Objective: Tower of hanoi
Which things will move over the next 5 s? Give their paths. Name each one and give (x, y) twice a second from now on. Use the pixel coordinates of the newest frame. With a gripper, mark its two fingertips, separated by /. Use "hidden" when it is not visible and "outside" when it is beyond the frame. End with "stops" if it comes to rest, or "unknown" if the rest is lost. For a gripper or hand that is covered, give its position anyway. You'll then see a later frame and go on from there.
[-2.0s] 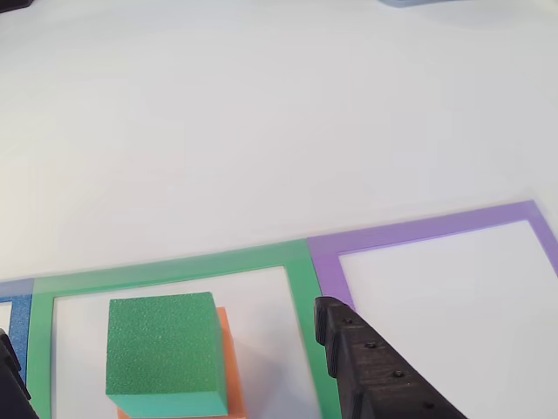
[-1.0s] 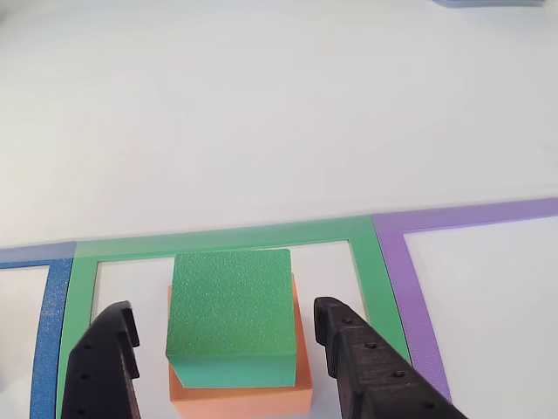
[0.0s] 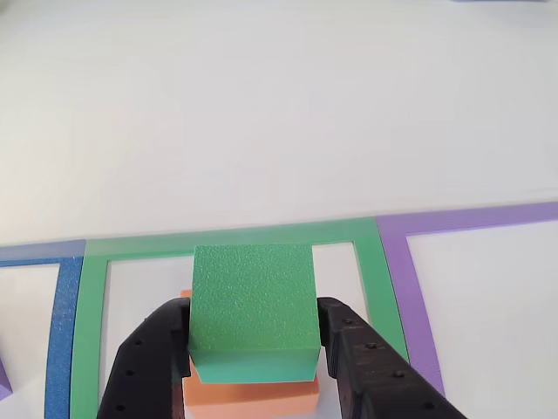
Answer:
green cube: (255, 313) (255, 313) (255, 313) (255, 313) (254, 313) (253, 313) (252, 323) (261, 341) (336, 220) (465, 161) (532, 240)
blue cube: hidden (4, 291) hidden hidden hidden hidden hidden hidden hidden (99, 142) (165, 165)
orange cube: (249, 354) (201, 261) (100, 244) (28, 310) (6, 371) (3, 389) (3, 401) (27, 369) (136, 249) (305, 136) (400, 211)
black robot gripper: (183, 299)/(326, 300) (183, 299)/(326, 300) (183, 299)/(326, 300) (183, 299)/(326, 300) (176, 300)/(326, 300) (165, 301)/(325, 300) (140, 304)/(325, 300) (113, 313)/(324, 300) (260, 303)/(324, 300) (242, 304)/(324, 300) (95, 309)/(324, 300)

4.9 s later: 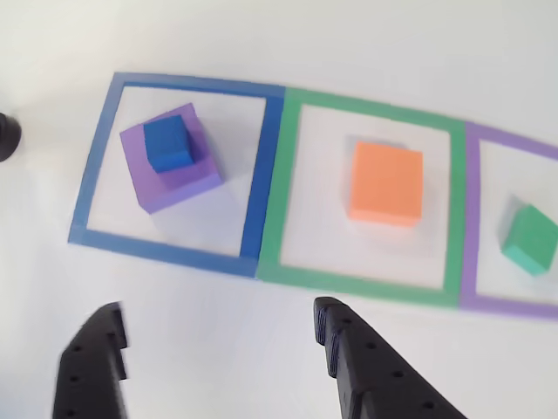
green cube: (532, 240) hidden hidden hidden hidden hidden hidden hidden hidden (502, 241) (383, 179)
blue cube: (168, 143) (153, 252) (180, 288) (213, 317) (249, 328) (272, 326) (272, 321) (272, 316) stops
orange cube: (386, 184) (456, 320) (503, 358) (544, 389) (554, 402) hidden hidden hidden (505, 377) (350, 227) (235, 204)
black robot gripper: (114, 305)/(324, 300) (18, 326)/(324, 300) (19, 325)/(324, 300) (25, 323)/(324, 300) (37, 319)/(324, 300) (116, 305)/(325, 300) (152, 303)/(326, 300) (188, 302)/(328, 300) (217, 300)/(329, 300) stops

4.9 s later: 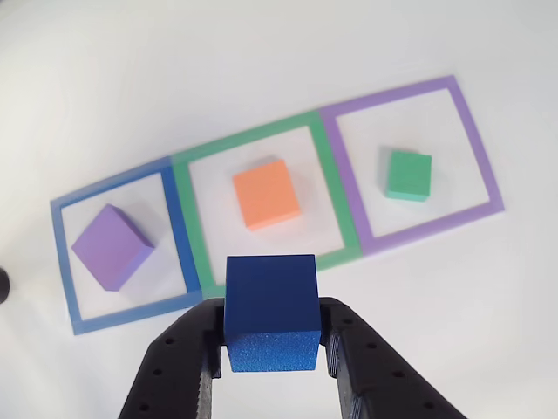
green cube: (409, 175) (278, 196) (233, 334) (253, 343) (273, 352) (278, 366) (276, 349) (268, 382) (288, 357) (372, 209) (404, 217)
blue cube: (272, 312) (272, 312) (272, 312) (272, 312) (272, 312) (272, 312) (271, 312) (263, 362) (284, 349) (375, 198) (413, 200)
orange cube: (267, 195) (106, 244) (26, 386) (21, 385) (16, 384) (13, 388) (11, 381) (13, 400) (61, 370) (201, 233) (196, 229)
black robot gripper: (217, 300)/(329, 300) (217, 300)/(329, 300) (217, 300)/(329, 300) (217, 300)/(329, 300) (217, 300)/(329, 300) (217, 300)/(329, 300) (212, 300)/(328, 300) (131, 307)/(326, 300) (121, 309)/(324, 300) (239, 304)/(324, 300) (97, 311)/(324, 300)

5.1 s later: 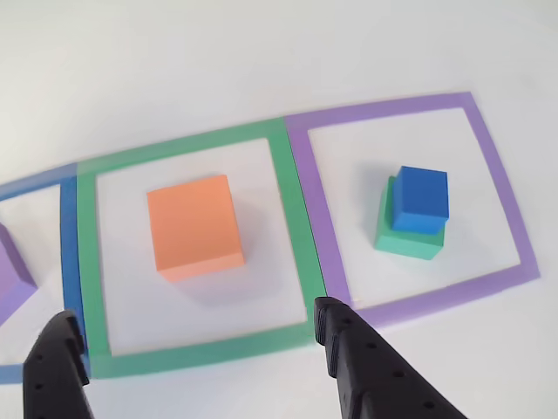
green cube: (411, 219) (454, 327) (485, 323) (531, 363) (541, 340) (546, 305) (548, 315) (549, 335) (542, 339) (548, 269) (555, 220)
blue cube: (420, 200) (468, 298) (505, 284) (543, 322) (551, 302) hidden hidden hidden (552, 326) hidden hidden
orange cube: (195, 228) (188, 340) (179, 333) (214, 364) (219, 345) (232, 308) (236, 305) (237, 310) stops
black robot gripper: (68, 312)/(324, 300) (10, 327)/(324, 300) (9, 329)/(324, 300) (13, 327)/(324, 300) (17, 326)/(324, 300) (48, 317)/(326, 300) (85, 311)/(327, 300) (123, 305)/(329, 300) (146, 302)/(330, 300) stops

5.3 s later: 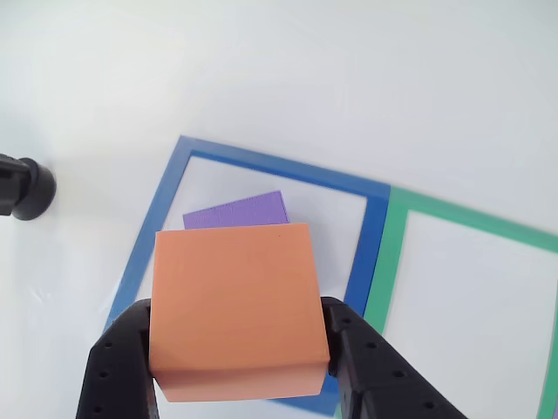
green cube: hidden hidden hidden hidden hidden hidden (480, 301) (387, 249) (306, 241) (243, 296) (220, 329)
blue cube: hidden hidden hidden hidden hidden hidden (496, 297) (394, 241) (305, 227) (233, 274) (208, 300)
orange cube: (238, 313) (238, 313) (238, 313) (227, 315) (218, 345) (191, 346) (117, 269) (48, 291) (7, 304) hidden hidden
black robot gripper: (146, 302)/(330, 300) (146, 302)/(330, 300) (146, 302)/(330, 300) (129, 303)/(327, 300) (96, 307)/(324, 300) (136, 309)/(324, 300) (265, 303)/(324, 300) (241, 301)/(324, 300) (192, 303)/(324, 300) (105, 309)/(324, 300) (68, 312)/(324, 300)

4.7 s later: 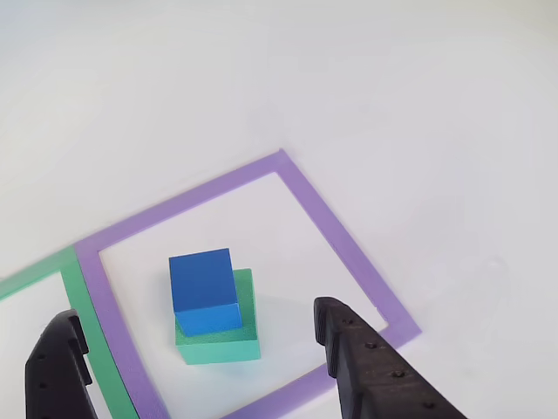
green cube: (217, 319) (221, 336) (248, 350) (276, 375) (276, 374) (279, 369) (283, 361) (337, 348) (401, 248) (450, 252) (494, 287)
blue cube: (205, 292) (209, 305) (239, 319) (269, 350) (271, 347) (272, 345) stops
black robot gripper: (70, 312)/(324, 300) (67, 312)/(324, 300) (67, 312)/(324, 300) (80, 310)/(324, 300) (146, 303)/(324, 300) (188, 300)/(324, 300) (216, 300)/(324, 300) (221, 300)/(324, 300) stops

